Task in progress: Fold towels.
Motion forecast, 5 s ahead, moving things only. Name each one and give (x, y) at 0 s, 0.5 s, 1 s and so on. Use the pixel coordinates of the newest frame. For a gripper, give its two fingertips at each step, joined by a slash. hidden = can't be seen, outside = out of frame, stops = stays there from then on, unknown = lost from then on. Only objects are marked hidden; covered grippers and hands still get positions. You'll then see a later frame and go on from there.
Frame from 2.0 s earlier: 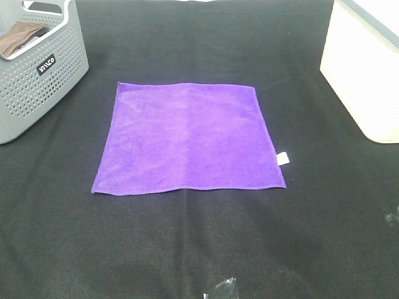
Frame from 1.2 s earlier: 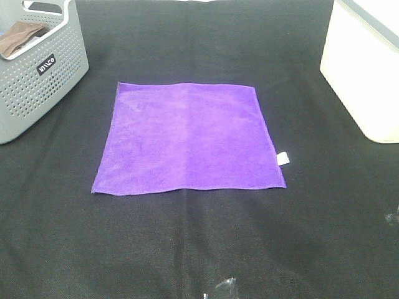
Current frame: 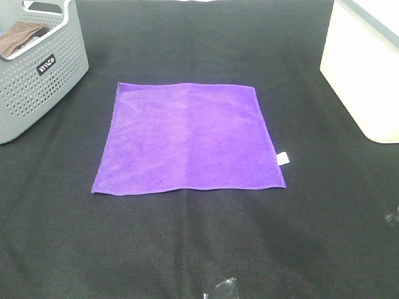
left gripper: outside outside outside outside outside (65, 114)/(16, 128) (79, 128)/(35, 146) (94, 143)/(55, 163) (108, 154)/(73, 175) (123, 157)/(89, 177) (147, 169)/(117, 181)
right gripper: outside outside outside outside outside (318, 60)/(356, 95) (305, 93)/(341, 124) (293, 125)/(326, 153) (281, 149)/(313, 175) (269, 147)/(300, 171) (246, 160)/(270, 173)

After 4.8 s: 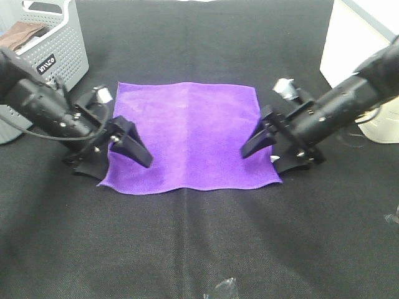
purple towel: (188, 138) (189, 138) (190, 140) (188, 145) (187, 144) (188, 137) (188, 129) stops
left gripper: (150, 163)/(112, 179) (141, 177)/(126, 184) (131, 186)/(127, 189) (114, 187)/(109, 190) (110, 172)/(105, 176) (121, 148)/(117, 151) (133, 123)/(129, 126) (146, 111)/(127, 116) (132, 100)/(100, 97) (109, 95)/(83, 104) (119, 115)/(94, 125)
right gripper: (243, 154)/(274, 171) (251, 169)/(263, 176) (257, 177)/(261, 179) (263, 176)/(266, 178) (262, 161)/(266, 164) (256, 138)/(260, 140) (250, 114)/(254, 117) (243, 104)/(261, 108) (253, 102)/(280, 105) (258, 76)/(289, 82) (260, 70)/(290, 78)

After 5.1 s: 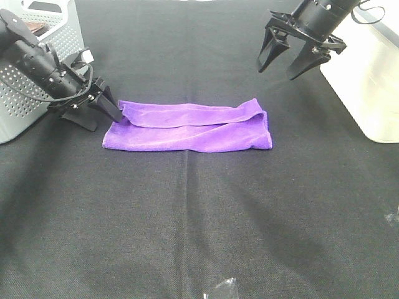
purple towel: (188, 128) (189, 128) (193, 128) (194, 128) (189, 128) (186, 129) (192, 129) (197, 130) (200, 130) stops
left gripper: (120, 118)/(95, 128) (124, 119)/(102, 130) (136, 129)/(124, 135) (146, 132)/(142, 135) (155, 122)/(150, 125) (169, 114)/(163, 117) (202, 112)/(190, 116) (236, 111)/(217, 116) (244, 115)/(216, 116) (256, 115)/(230, 118) (274, 111)/(243, 120)
right gripper: (260, 70)/(291, 78) (260, 69)/(291, 77) (261, 64)/(293, 72) (263, 56)/(295, 63) (267, 40)/(299, 48) (269, 26)/(303, 35) (269, 22)/(303, 31) (269, 18)/(303, 28) stops

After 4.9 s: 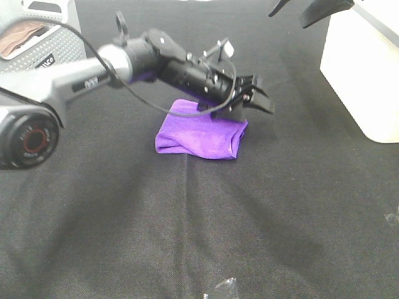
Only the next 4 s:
left gripper: (273, 111)/(243, 120) (275, 105)/(244, 114) (206, 50)/(175, 54) outside outside outside outside outside outside

